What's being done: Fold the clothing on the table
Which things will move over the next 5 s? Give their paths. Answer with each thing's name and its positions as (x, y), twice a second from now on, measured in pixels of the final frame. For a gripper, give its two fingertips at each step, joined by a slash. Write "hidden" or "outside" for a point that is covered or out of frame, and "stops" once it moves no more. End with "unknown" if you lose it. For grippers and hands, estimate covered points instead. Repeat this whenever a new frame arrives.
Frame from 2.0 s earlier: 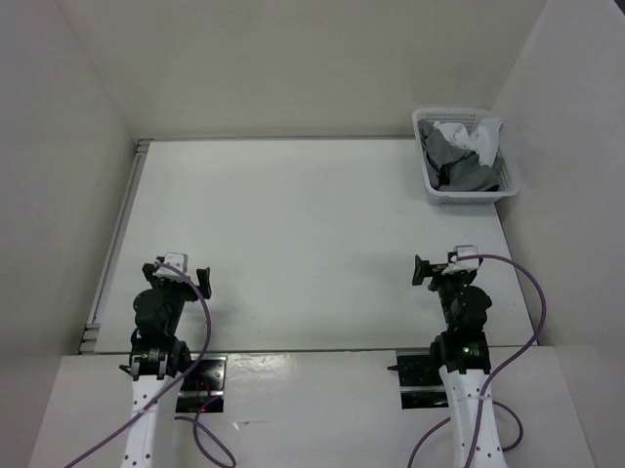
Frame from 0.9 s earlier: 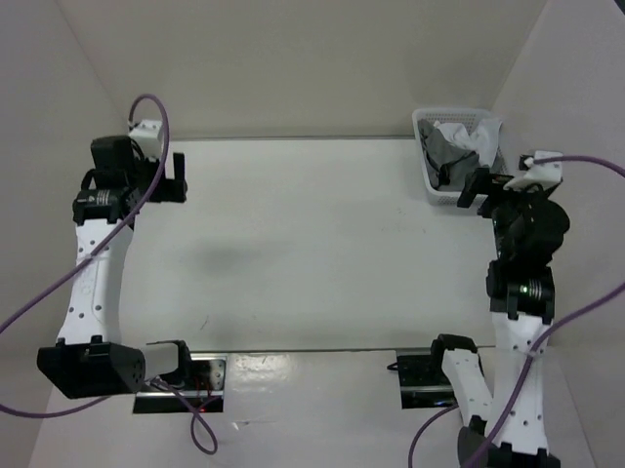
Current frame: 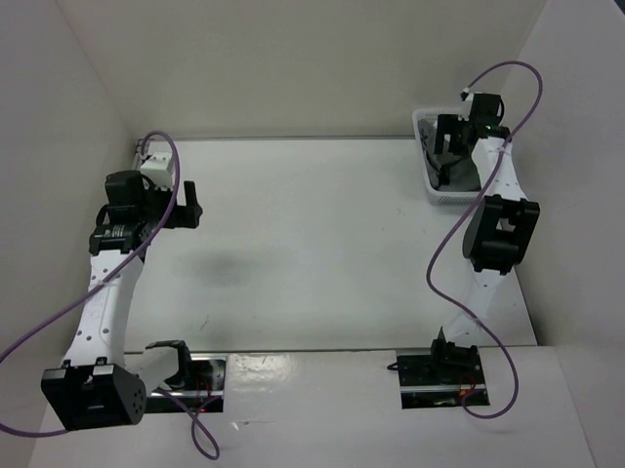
grey pleated skirt: (459, 163) (455, 162) (419, 171) (335, 208) (294, 269) (296, 269) (316, 272) (336, 274) (352, 275) stops
white garment: hidden (471, 139) (471, 139) hidden (457, 151) stops
robot's left gripper: (167, 206)/(201, 209) (169, 208)/(202, 211) (169, 208)/(203, 211) (171, 208)/(204, 211) (174, 209)/(207, 213) (173, 210)/(205, 214) (172, 210)/(204, 214) (172, 210)/(205, 214) (174, 210)/(207, 214) (175, 212)/(207, 216) (177, 215)/(208, 218)
robot's right gripper: (437, 151)/(467, 152) (433, 176)/(434, 176) (431, 114)/(432, 114) (371, 158)/(403, 143) (338, 212)/(362, 188) (311, 257)/(325, 231) (299, 223)/(299, 223) (376, 160)/(376, 160) (395, 213)/(395, 213) (419, 242)/(443, 219) (340, 245)/(356, 216)

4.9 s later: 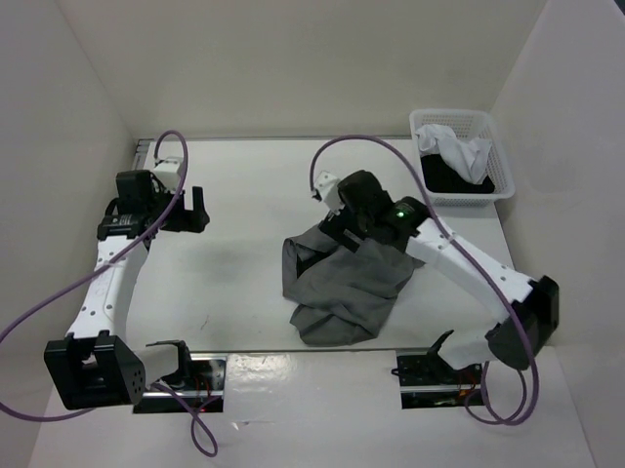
grey pleated skirt: (352, 277) (333, 260) (315, 243) (297, 226) (288, 235) (279, 246) (270, 256) (266, 259) stops
robot's left gripper: (177, 214)/(208, 218) (176, 216)/(208, 219) (176, 216)/(207, 220) (178, 216)/(209, 220) (183, 216)/(213, 221) (189, 213)/(218, 222) (222, 218)/(242, 240) (260, 223)/(275, 252) (266, 221)/(280, 248) (271, 219)/(284, 248) (275, 225)/(288, 253)
robot's right gripper: (347, 235)/(366, 205) (331, 266)/(343, 238) (310, 240)/(310, 240) (353, 165)/(353, 165) (341, 205)/(341, 205) (290, 202)/(290, 202) (283, 196)/(283, 196) (274, 203)/(274, 203) (275, 205)/(275, 205) stops

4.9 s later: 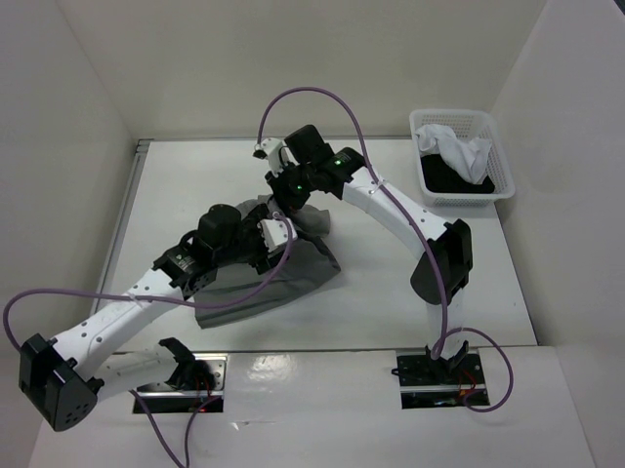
grey pleated skirt: (264, 261) (264, 262) (267, 262) (273, 257) (275, 255) (277, 248) (281, 240) (283, 238) (283, 237) (276, 229) (271, 231)
robot's left gripper: (275, 224)/(288, 253) (282, 233)/(282, 234) (279, 231)/(279, 231) (273, 218)/(288, 252) (293, 198)/(315, 226) (296, 200)/(324, 217) (291, 205)/(309, 215) (292, 205)/(295, 207) (281, 201)/(281, 201) (270, 166)/(270, 166) (263, 178)/(263, 178)
robot's right gripper: (277, 208)/(277, 208) (277, 210)/(277, 210) (284, 214)/(284, 214) (303, 201)/(303, 201) (302, 198)/(302, 198) (308, 191)/(308, 191) (312, 187)/(312, 187) (314, 188)/(314, 188) (318, 187)/(319, 187) (323, 187)/(351, 175) (328, 227)/(348, 211)

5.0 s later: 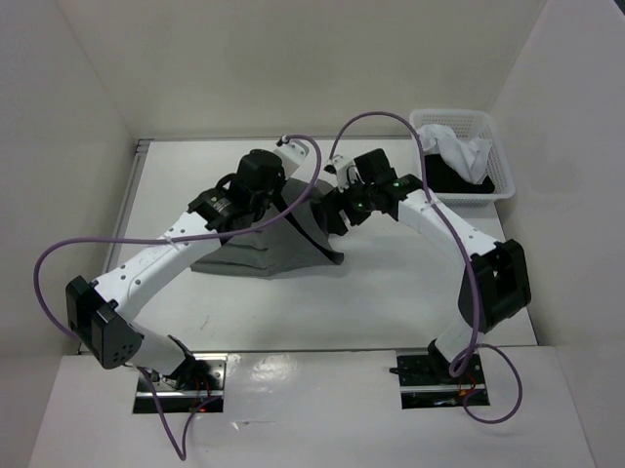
grey pleated skirt: (270, 231) (268, 230) (266, 229) (266, 229) (266, 229) (262, 227) (280, 210) (287, 188) (287, 185) (295, 220) (305, 272)
robot's left gripper: (262, 178)/(262, 178) (260, 175)/(260, 175) (258, 173)/(258, 173) (258, 174)/(258, 174) (258, 173)/(258, 173) (254, 172)/(254, 172) (221, 165)/(221, 165) (195, 136)/(195, 136) (193, 133)/(193, 133) (195, 181)/(195, 182) (208, 239)/(208, 239)
robot's right gripper: (329, 229)/(348, 213) (337, 246)/(352, 228) (339, 260)/(350, 239) (329, 261)/(339, 242) (326, 261)/(334, 246) (329, 250)/(329, 250) (337, 170)/(337, 170) (364, 131)/(364, 131) (371, 121)/(371, 121) (380, 162)/(380, 162) (383, 218)/(383, 218)

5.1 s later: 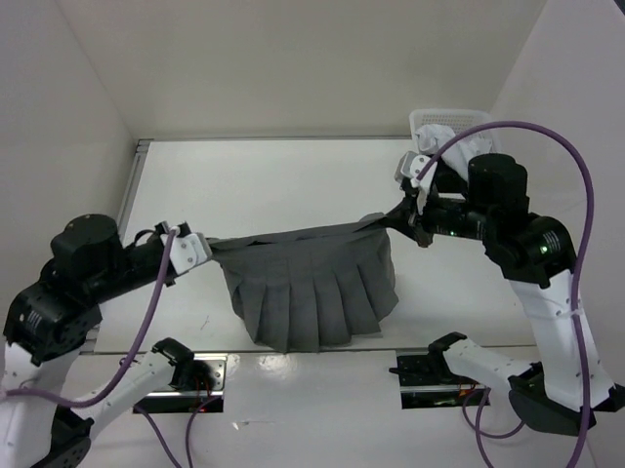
grey pleated skirt: (308, 283) (306, 267) (303, 256) (299, 248) (298, 246) (298, 246) (298, 246) (299, 247) (301, 248) stops
robot's left gripper: (214, 238)/(214, 239) (237, 195)/(238, 196) (219, 187)/(239, 202) (181, 151)/(211, 159) (197, 176)/(222, 183) (222, 193)/(238, 199) (224, 191)/(238, 196) (231, 191)/(233, 192) (233, 196)/(234, 196) stops
robot's right gripper: (381, 218)/(381, 218) (362, 194)/(362, 194) (353, 195)/(354, 195) (359, 161)/(384, 152) (356, 166)/(379, 155) (351, 180)/(372, 167) (351, 183)/(372, 170) (343, 197)/(360, 185) (335, 179)/(348, 168) (332, 186)/(343, 177) (342, 186)/(352, 179)

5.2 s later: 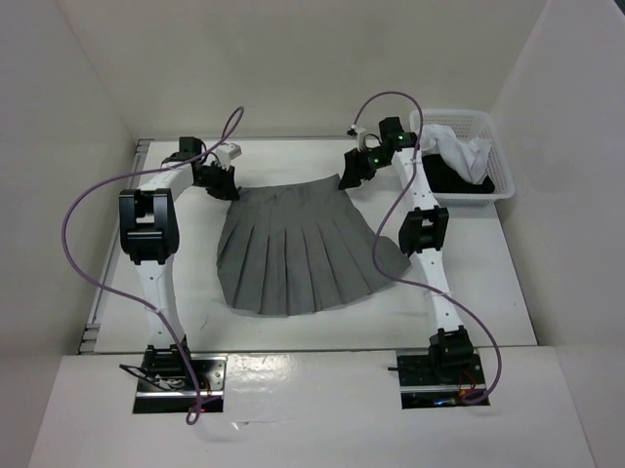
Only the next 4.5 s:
grey pleated skirt: (305, 250) (306, 252) (306, 253) (285, 204) (269, 184) (283, 196) (296, 205) (300, 249) (302, 265) (312, 251)
robot's left gripper: (238, 197)/(239, 198) (241, 199)/(243, 200) (242, 199)/(243, 200) (229, 154)/(230, 156) (191, 135)/(193, 137) (196, 151)/(198, 152) (196, 173)/(198, 175) (207, 206)/(208, 209) (226, 205)/(228, 206) (220, 185)/(233, 193)
robot's right gripper: (338, 189)/(347, 182) (335, 189)/(341, 185) (338, 187)/(339, 186) (335, 155)/(335, 155) (343, 124)/(343, 124) (361, 139)/(361, 139) (390, 146)/(390, 146) (387, 182)/(387, 182) (358, 200)/(358, 200) (351, 174)/(354, 172)

